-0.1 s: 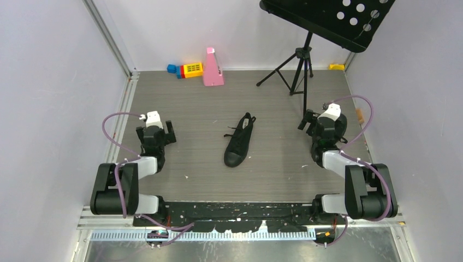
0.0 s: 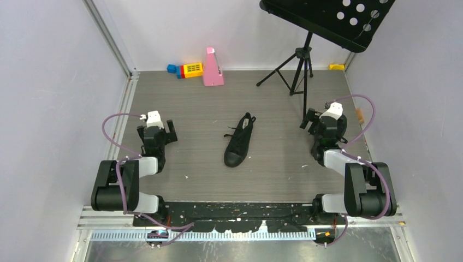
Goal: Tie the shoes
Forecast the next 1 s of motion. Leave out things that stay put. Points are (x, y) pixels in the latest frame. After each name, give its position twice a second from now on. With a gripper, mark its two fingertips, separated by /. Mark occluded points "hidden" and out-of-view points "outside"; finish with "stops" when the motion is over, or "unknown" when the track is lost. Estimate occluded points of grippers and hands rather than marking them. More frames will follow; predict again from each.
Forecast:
robot's left gripper: (151, 133)/(171, 129) (163, 129)/(182, 129) (164, 128)/(183, 128)

